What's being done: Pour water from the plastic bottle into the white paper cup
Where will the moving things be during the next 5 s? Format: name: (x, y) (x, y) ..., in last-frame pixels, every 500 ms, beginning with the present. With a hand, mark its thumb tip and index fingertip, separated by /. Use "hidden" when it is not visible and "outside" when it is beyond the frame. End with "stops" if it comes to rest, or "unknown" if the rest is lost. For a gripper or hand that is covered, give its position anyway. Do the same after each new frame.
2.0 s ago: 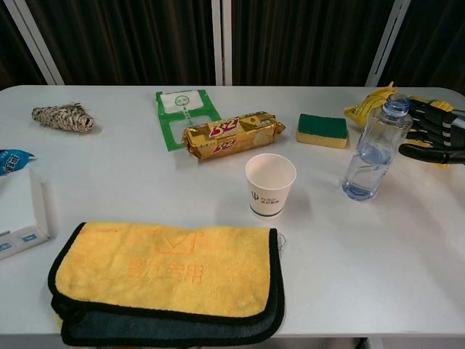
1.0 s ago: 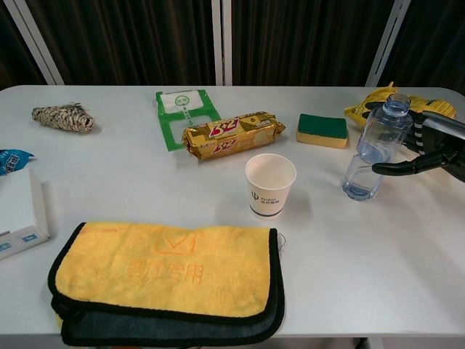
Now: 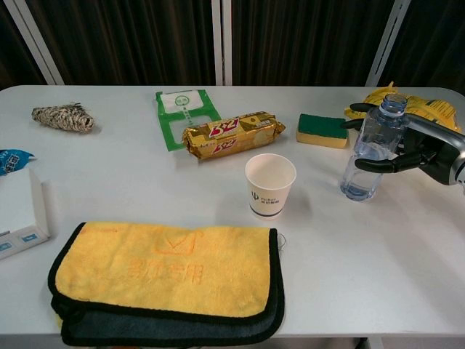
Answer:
clear plastic bottle: (374, 148) (373, 149) (379, 151) (397, 129) (417, 91) (393, 89) (361, 123) (339, 124) (328, 123) (317, 124) (312, 124)
right robot hand: (355, 163)/(350, 107) (352, 159)/(340, 129) (352, 151)/(346, 144) (365, 128)/(364, 125) (383, 95)/(385, 87) (359, 100)/(363, 90) (335, 141)/(336, 116) (315, 146)/(312, 106) (307, 146)/(298, 105) (302, 146)/(288, 108) (302, 147)/(283, 110)

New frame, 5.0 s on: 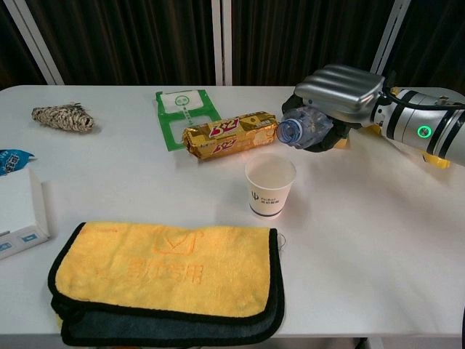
clear plastic bottle: (312, 124) (308, 126) (307, 127) (307, 127) (308, 126) (310, 123) (313, 119) (332, 106) (365, 105) (367, 121) (365, 135)
right robot hand: (302, 147)/(283, 110) (303, 149)/(278, 114) (304, 148)/(274, 116) (307, 147)/(273, 117) (308, 145)/(274, 115) (308, 144)/(277, 113) (303, 141)/(282, 107) (306, 126)/(308, 96) (335, 113)/(340, 106) (340, 124)/(343, 119) (339, 135)/(340, 130)

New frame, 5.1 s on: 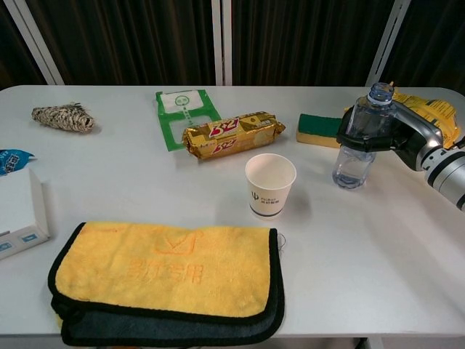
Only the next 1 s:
right robot hand: (338, 137)/(339, 132) (334, 142)/(334, 135) (333, 167)/(332, 104)

